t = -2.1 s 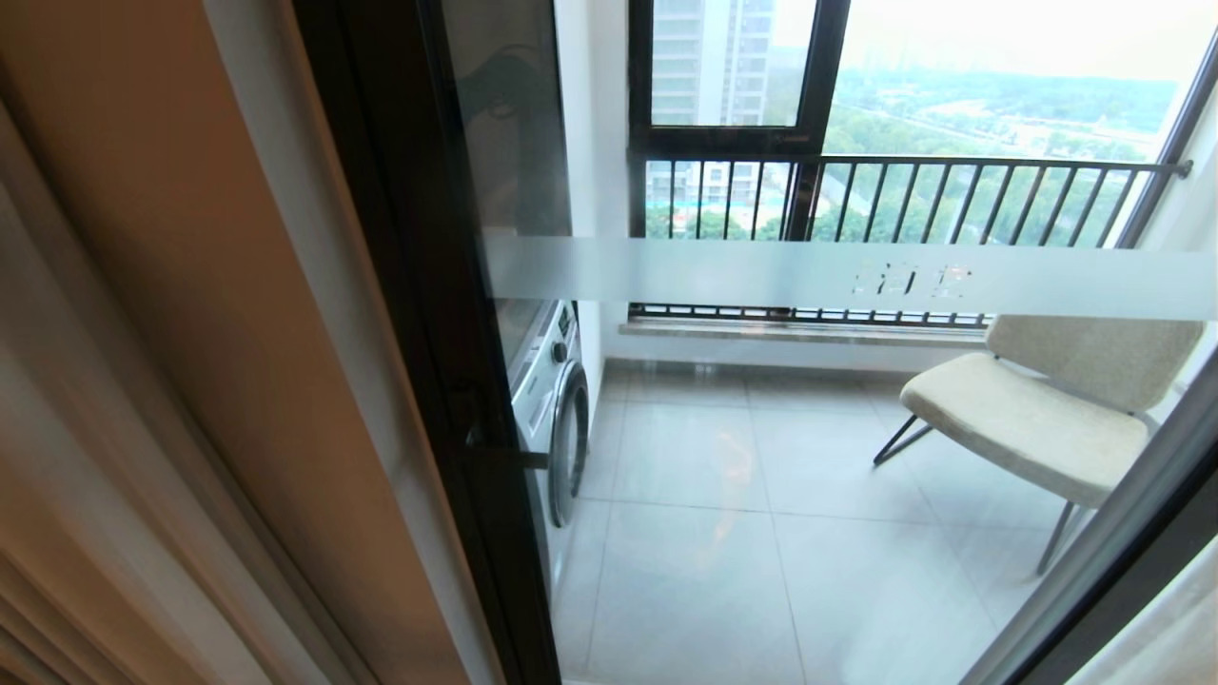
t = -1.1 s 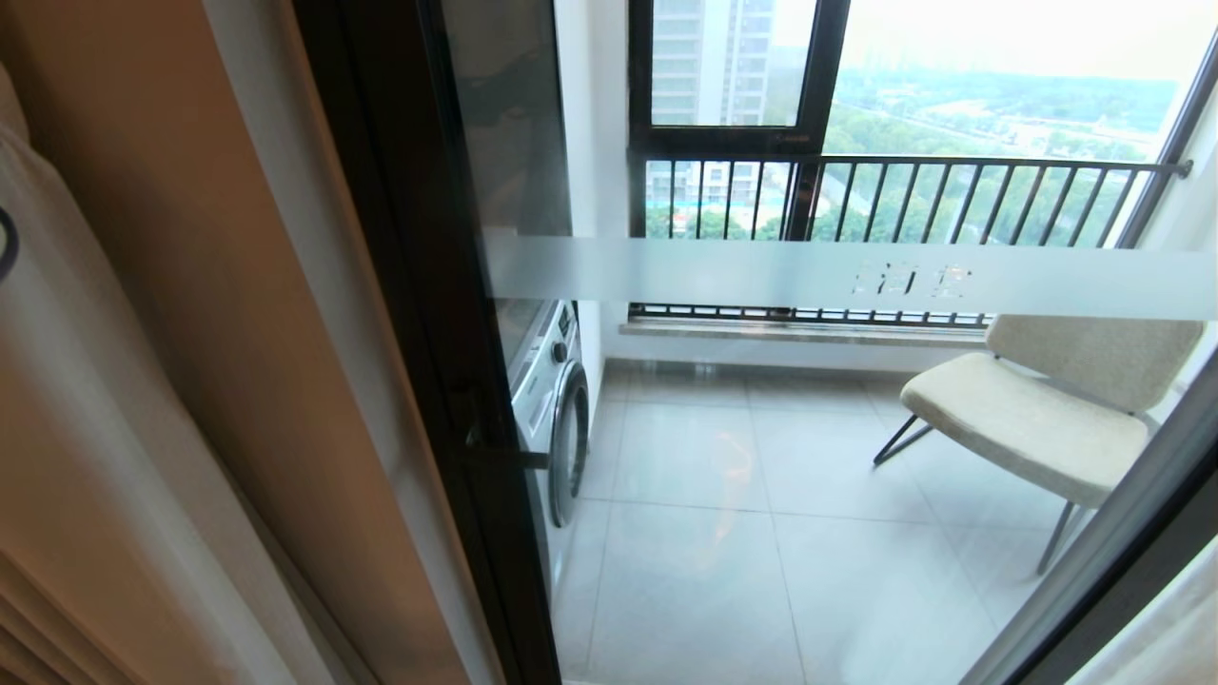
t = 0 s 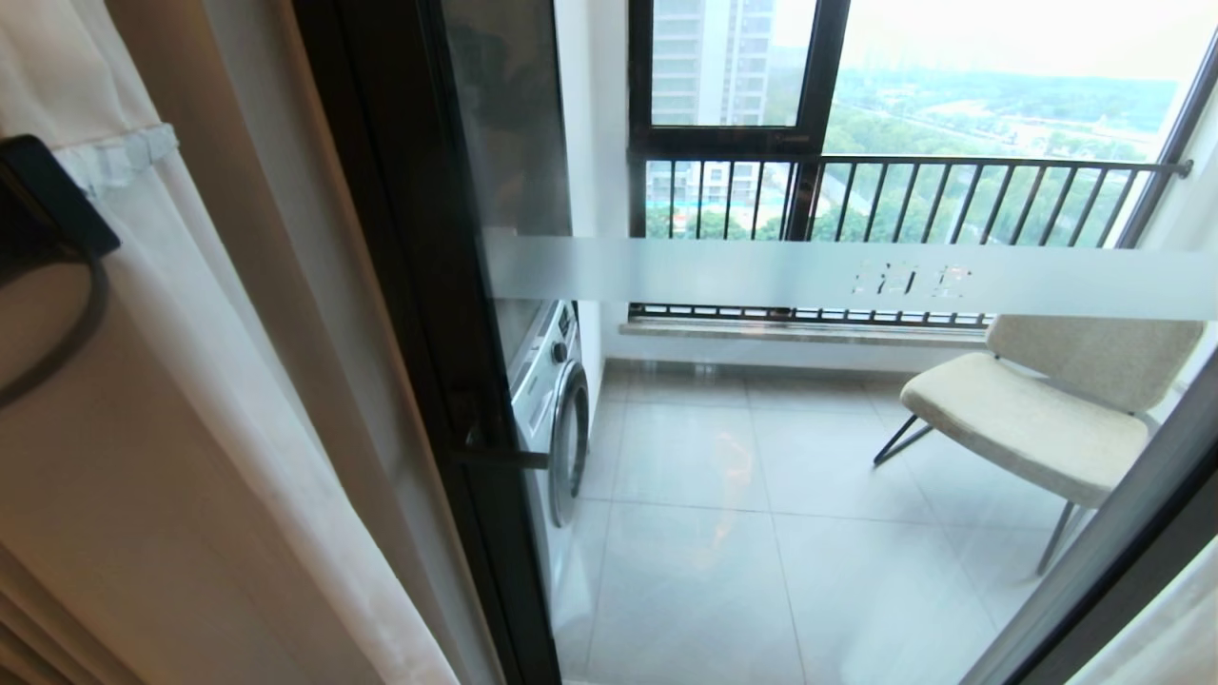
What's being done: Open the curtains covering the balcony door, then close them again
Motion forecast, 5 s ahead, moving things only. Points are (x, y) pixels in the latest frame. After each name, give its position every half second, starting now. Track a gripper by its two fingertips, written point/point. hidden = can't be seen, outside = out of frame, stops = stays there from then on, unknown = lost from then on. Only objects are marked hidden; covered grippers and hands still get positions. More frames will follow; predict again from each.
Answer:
sheer white curtain: (148, 390) (144, 389) (137, 371) (134, 379) (131, 387) (128, 399) (125, 413) (122, 419) (126, 413) (133, 405) (140, 398)
left gripper: (175, 139)/(166, 131) (165, 155)/(155, 147) (177, 164)/(167, 156) (171, 168)/(161, 161) (164, 173)/(155, 166) (150, 180)/(141, 173) (131, 189)/(122, 181) (122, 193)/(112, 185) (130, 198)/(121, 190) (139, 201)/(130, 193) (146, 202)/(136, 194)

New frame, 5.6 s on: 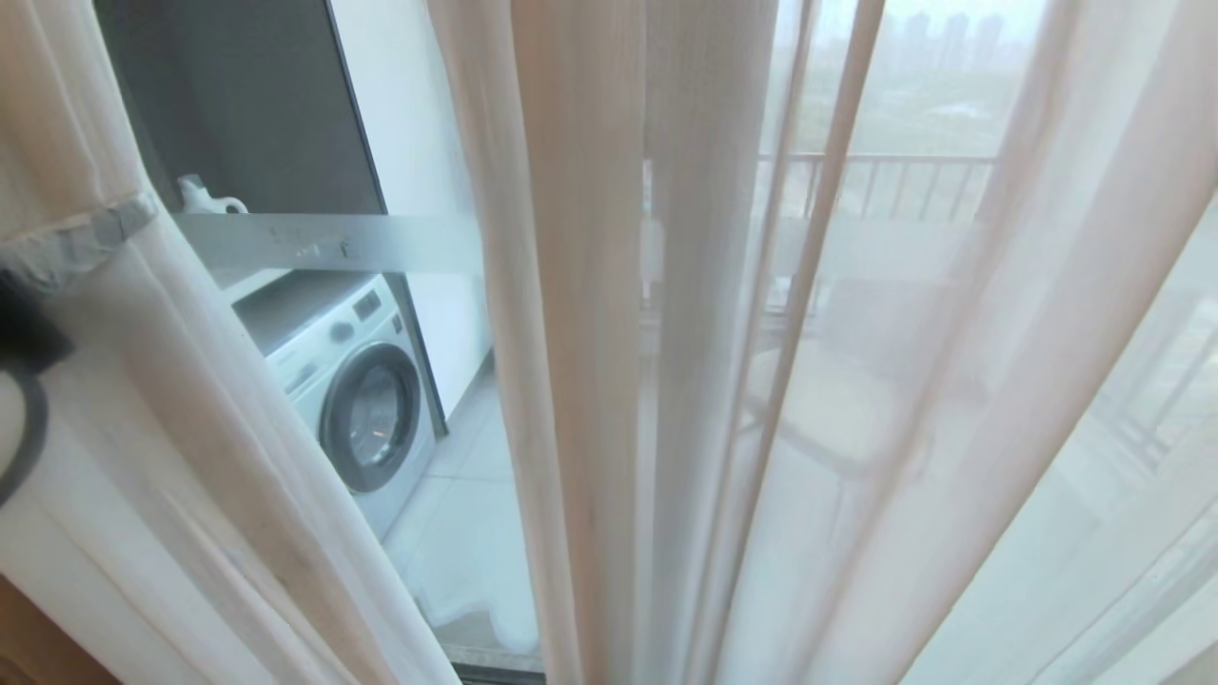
sheer white curtain: (148, 390) (151, 384) (159, 379) (176, 370) (209, 354) (280, 340) (368, 333) (426, 333) (484, 333) (493, 333) (401, 337)
left gripper: (154, 204)/(145, 196) (165, 193)/(155, 185) (172, 121)/(161, 114) (173, 34)/(160, 27) outside outside outside outside outside (1060, 98)/(1049, 93) (860, 8)/(848, 5)

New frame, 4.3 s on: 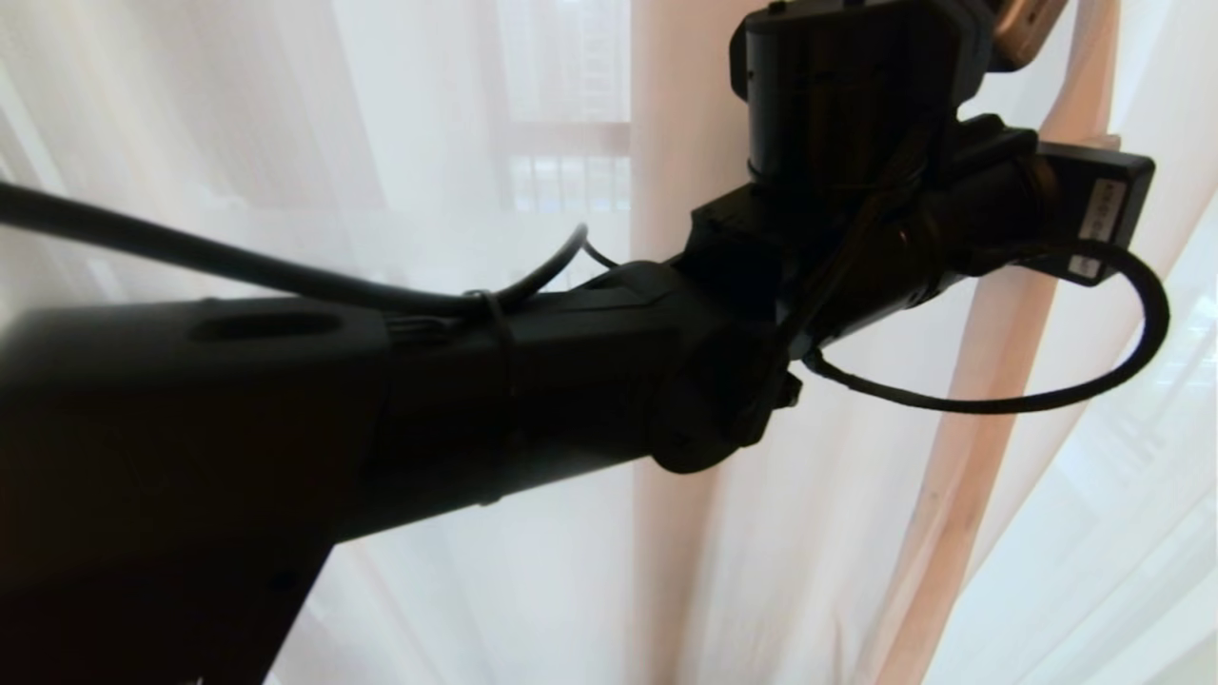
sheer white curtain: (523, 333) (432, 334) (347, 342) (313, 342) (305, 342) (297, 342) (285, 342) (282, 342) (288, 342) stops
left gripper: (1119, 145)/(1108, 139) (940, 12)/(928, 9) (722, 0)/(711, 0) (650, 3)/(638, 3) (641, 55)/(612, 52) (632, 108)/(586, 101) (570, 223)/(436, 193) (418, 270)/(320, 240) (254, 346)/(148, 323) (103, 435)/(0, 420) (47, 547)/(0, 547)

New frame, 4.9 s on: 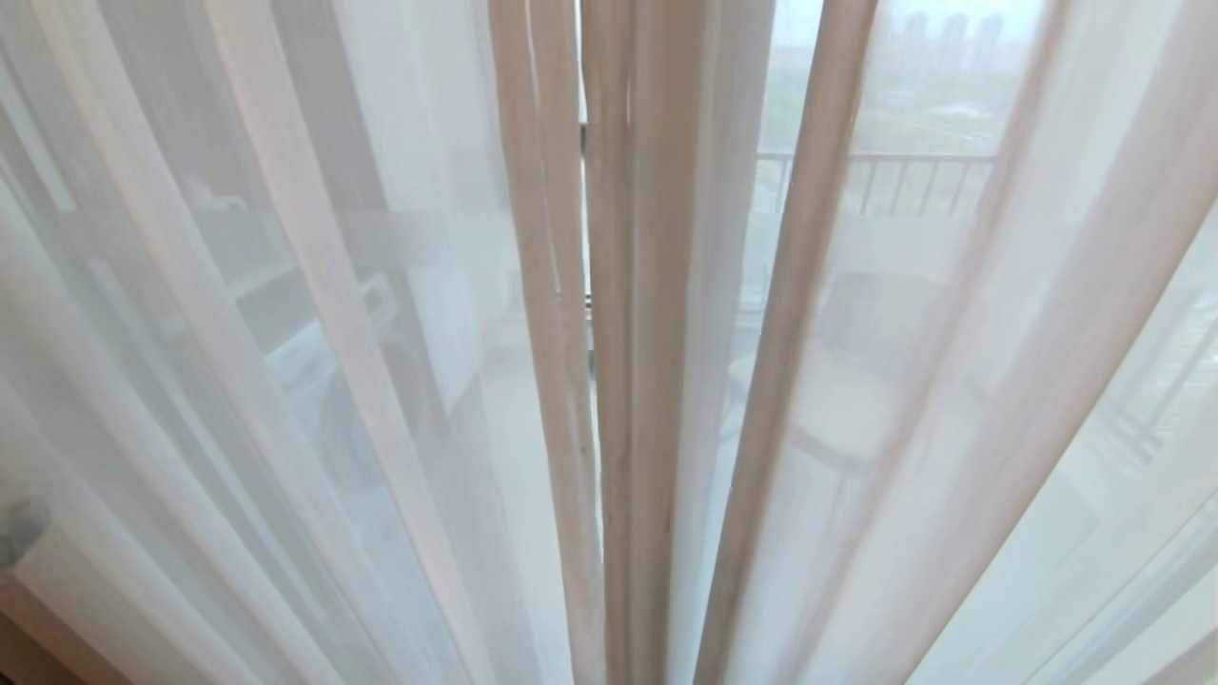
left gripper: (42, 514)/(0, 510) (61, 641)/(0, 648) outside outside outside outside outside outside outside outside outside

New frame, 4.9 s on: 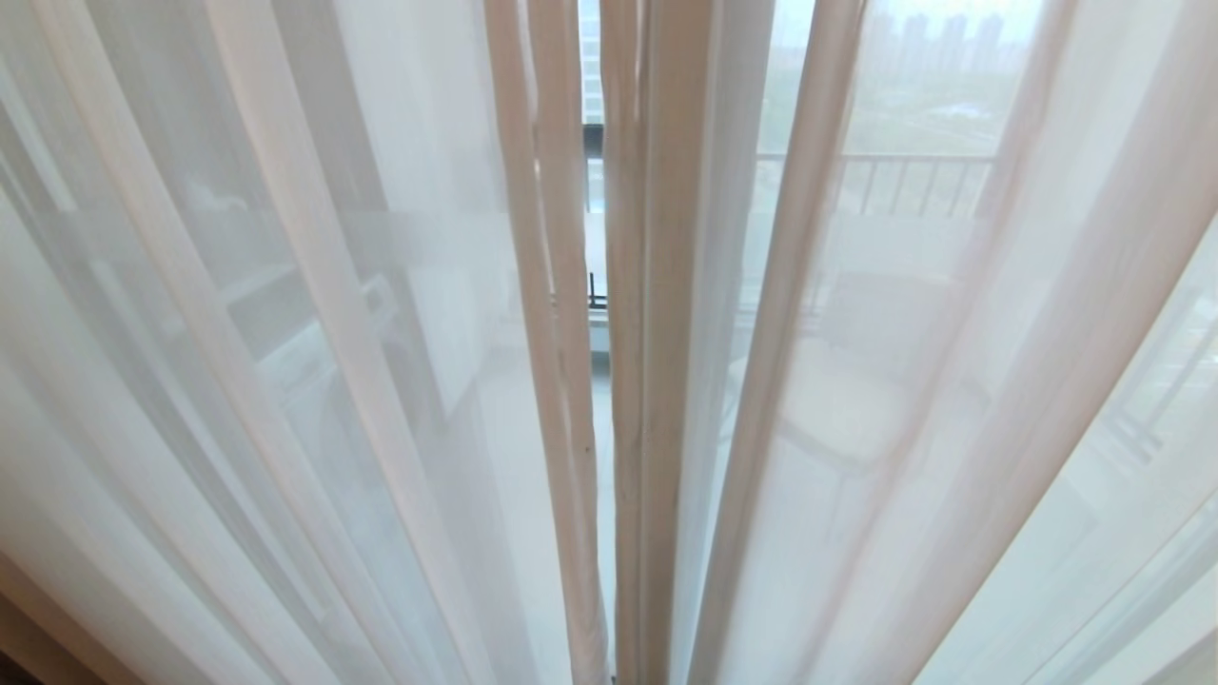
sheer white curtain: (295, 342) (295, 342) (328, 340) (363, 337) (434, 331) (505, 328) (539, 327) (569, 327) (599, 327) (629, 327) (643, 327)

